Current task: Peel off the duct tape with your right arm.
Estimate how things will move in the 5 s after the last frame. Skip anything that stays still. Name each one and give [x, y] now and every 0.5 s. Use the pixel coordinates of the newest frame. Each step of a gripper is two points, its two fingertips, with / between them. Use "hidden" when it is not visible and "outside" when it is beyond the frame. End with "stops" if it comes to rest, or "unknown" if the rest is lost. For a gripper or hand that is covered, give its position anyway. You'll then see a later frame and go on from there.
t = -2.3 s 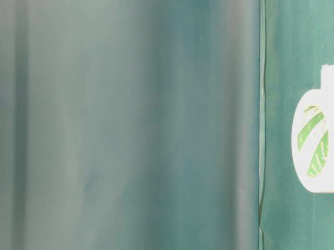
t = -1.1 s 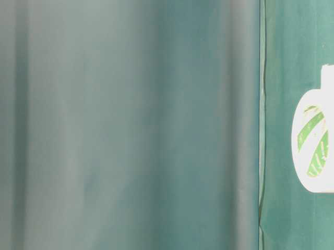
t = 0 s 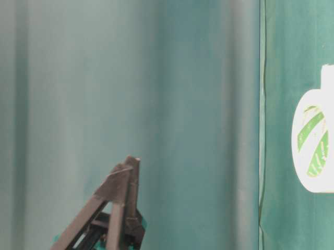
white duct tape roll: [320, 138] [320, 138] [320, 138] [320, 138] [320, 138] [320, 138] [320, 138] [321, 143] [275, 143] [226, 142] [202, 140]
left gripper: [138, 159]/[130, 157] [198, 163]/[186, 152] [242, 163]/[224, 152] [294, 162]/[267, 152] [328, 157]/[308, 148] [333, 152]/[330, 145] [333, 146]/[333, 142] [333, 142]/[333, 142] [294, 141]/[289, 141] [251, 141]/[242, 141] [226, 140]/[218, 140]

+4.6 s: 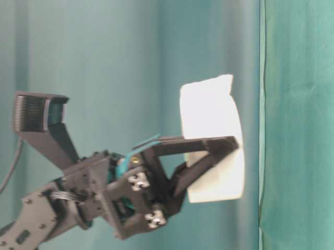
white duct tape roll: [212, 142] [198, 140] [198, 140] [199, 140] [199, 140] [199, 140] [199, 141] [199, 140] [198, 136] [196, 133] [197, 132]
left gripper: [237, 143]/[229, 142] [222, 139]/[215, 139] [222, 139]/[215, 139] [223, 139]/[215, 139] [223, 139]/[216, 139] [224, 140]/[216, 139] [224, 141]/[217, 141] [223, 140]/[216, 140] [223, 137]/[216, 137] [222, 134]/[214, 134] [224, 132]/[216, 133]
right gripper: outside outside [167, 23]/[161, 21] [181, 44]/[169, 44] [194, 64]/[178, 67] [204, 83]/[185, 85] [200, 90]/[188, 88] [199, 89]/[190, 87] [202, 81]/[198, 79] [198, 77]/[196, 75] [198, 75]/[196, 74]

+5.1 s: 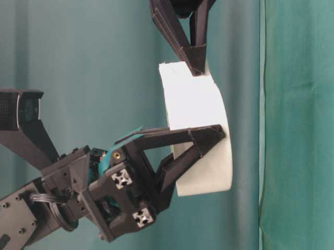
white duct tape roll: [198, 132] [208, 136] [216, 140] [211, 132] [189, 109] [175, 81] [179, 55] [184, 57] [188, 59] [159, 70] [90, 97]
left gripper: [224, 132]/[216, 132] [236, 136]/[226, 135] [249, 145]/[235, 141] [254, 143]/[233, 134] [241, 123]/[212, 112] [239, 105]/[197, 90] [258, 98]/[200, 75] [266, 112]/[204, 86] [275, 126]/[209, 98] [225, 120]/[172, 104] [125, 106]/[103, 109]
right gripper: [198, 75]/[196, 73] [202, 72]/[200, 71] [205, 70]/[203, 69] [205, 69]/[203, 68] [204, 67]/[202, 65] [204, 64]/[202, 62] [205, 61]/[203, 60] [205, 59]/[203, 58] [205, 57]/[203, 56] stops

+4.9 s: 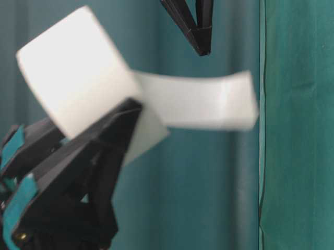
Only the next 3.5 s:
white duct tape roll: [96, 92] [64, 117] [63, 126] [64, 127] [63, 127] [63, 127] [55, 129] [45, 131]
left gripper: [139, 105]/[111, 107] [71, 109]/[73, 117] [67, 112]/[63, 121] [70, 114]/[65, 122] [68, 114]/[64, 122] [68, 114]/[64, 122] [58, 116]/[54, 124] [43, 114]/[44, 123]
right gripper: [206, 55]/[203, 55] [206, 55]/[203, 55] [206, 60]/[196, 66] [208, 97]/[197, 98] [209, 122]/[199, 118] [203, 131]/[198, 129] [199, 135]/[197, 133] [198, 132]/[197, 131]

